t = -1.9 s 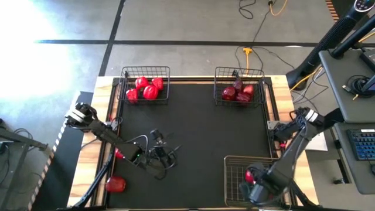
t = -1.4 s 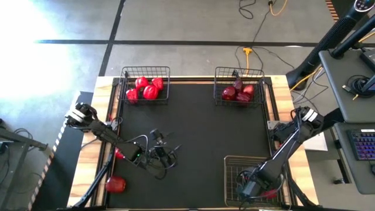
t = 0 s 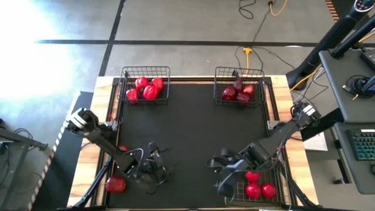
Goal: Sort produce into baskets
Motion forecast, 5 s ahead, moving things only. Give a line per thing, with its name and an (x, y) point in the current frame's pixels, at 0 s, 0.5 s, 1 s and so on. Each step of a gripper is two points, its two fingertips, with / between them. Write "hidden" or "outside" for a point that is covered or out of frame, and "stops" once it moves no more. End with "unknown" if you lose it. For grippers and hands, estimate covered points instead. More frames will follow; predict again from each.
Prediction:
red tomato with green stem: (121, 152) hidden hidden hidden hidden hidden hidden hidden (142, 155) (144, 155) (159, 149)
left gripper: (168, 163)/(169, 148) (150, 160)/(149, 146) (133, 160)/(130, 145) (124, 162)/(123, 145) (120, 160)/(121, 145) (126, 160)/(126, 146) (133, 161)/(131, 148) (142, 160)/(139, 147) (145, 162)/(142, 149) (147, 162)/(143, 149) (160, 155)/(156, 143)
right gripper: (214, 172)/(217, 156) (199, 169)/(201, 152) (186, 171)/(185, 152) (185, 177)/(181, 158) (189, 183)/(184, 164) (189, 182)/(184, 163) (188, 179)/(183, 160) (185, 177)/(181, 158) (184, 175)/(181, 157) (185, 175)/(181, 157) (186, 169)/(182, 151)

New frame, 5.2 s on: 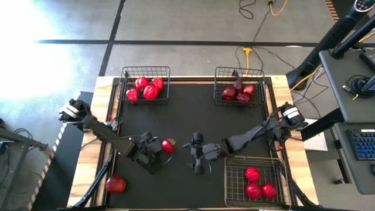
red tomato with green stem: (168, 145) (174, 142) (176, 142) (187, 152) (230, 178) (245, 179) (242, 178) stops
left gripper: (170, 151)/(165, 139) (175, 147)/(171, 135) (179, 147)/(174, 134) (180, 151)/(172, 138) (175, 156)/(171, 150) (179, 149)/(176, 145) (182, 147)/(179, 143) (182, 147)/(179, 143) (174, 165)/(170, 154) (139, 185)/(141, 169) (117, 193)/(121, 175)
right gripper: (187, 165)/(182, 147) (177, 154)/(175, 137) (172, 149)/(172, 134) (184, 158)/(184, 145) (227, 184)/(229, 171) (241, 185)/(245, 172) (238, 185)/(242, 172) (235, 184)/(239, 171) (229, 184)/(231, 167) (216, 173)/(217, 157) (200, 160)/(201, 146)

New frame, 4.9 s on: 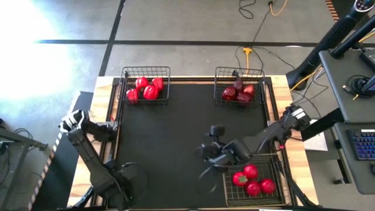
red apple: hidden hidden hidden hidden (123, 182) (123, 182) (123, 182) (124, 182) hidden (175, 161) hidden
left gripper: (117, 193)/(121, 175) (116, 192)/(120, 176) (118, 190)/(121, 176) (128, 186)/(131, 172) (137, 185)/(136, 171) (131, 189)/(124, 177) (126, 190)/(126, 175) (121, 191)/(126, 174) (122, 189)/(125, 175) (178, 167)/(173, 154) (173, 170)/(168, 158)
right gripper: (199, 161)/(201, 146) (201, 159)/(201, 144) (203, 158)/(201, 144) (201, 159)/(200, 145) (199, 160)/(198, 147) (199, 160)/(198, 147) (199, 160)/(197, 147) (198, 160)/(196, 147) (198, 160)/(196, 147) (197, 161)/(195, 147) (191, 163)/(188, 149)

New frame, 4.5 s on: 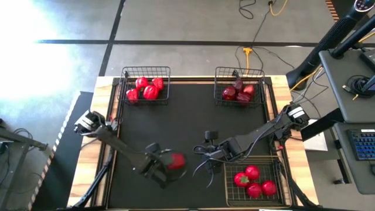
red apple: (175, 161) hidden hidden hidden hidden hidden hidden hidden (186, 150) (189, 145) (203, 121)
left gripper: (178, 167)/(173, 154) (173, 170)/(168, 158) (168, 173)/(162, 162) (167, 173)/(160, 164) (171, 170)/(163, 162) (176, 169)/(169, 162) (177, 169)/(171, 163) (177, 168)/(173, 163) (178, 168)/(174, 163) stops
right gripper: (197, 161)/(195, 147) (191, 163)/(188, 149) (185, 165)/(180, 151) (181, 166)/(175, 152) (183, 165)/(175, 152) (189, 161)/(179, 150) (188, 159)/(180, 149) (188, 158)/(181, 147) (188, 157)/(182, 146) (191, 152)/(185, 141) (203, 127)/(200, 116)

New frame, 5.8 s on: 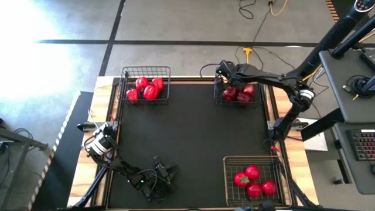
left gripper: (179, 169)/(177, 165) (179, 169)/(177, 165) (179, 169)/(177, 165) (179, 169)/(177, 166) (183, 165)/(182, 160) (192, 142)/(189, 138) (187, 123)/(185, 120) (168, 123)/(167, 120) (159, 121)/(158, 118) (156, 118)/(155, 115) (153, 120)/(153, 116)
right gripper: (222, 87)/(225, 76) (221, 90)/(225, 76) (218, 95)/(223, 78) (211, 114)/(213, 97) (210, 135)/(211, 118) (215, 129)/(217, 115) (224, 125)/(226, 117) (227, 129)/(227, 125) (228, 130)/(228, 128) (227, 130)/(227, 127) (231, 130)/(231, 127)

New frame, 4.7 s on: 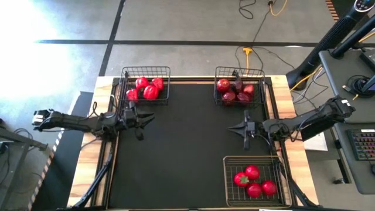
left gripper: (155, 117)/(154, 114) (152, 121)/(152, 117) (149, 125)/(149, 121) (149, 127)/(149, 123) (149, 124)/(149, 120) stops
right gripper: (227, 130)/(227, 127) (233, 130)/(233, 127) (239, 130)/(239, 128) (237, 127)/(237, 125) (234, 124)/(234, 122) (234, 124)/(234, 122) (234, 124)/(234, 122) (234, 124)/(234, 123) (240, 121)/(240, 119) (239, 124)/(239, 122) (238, 127)/(238, 124)

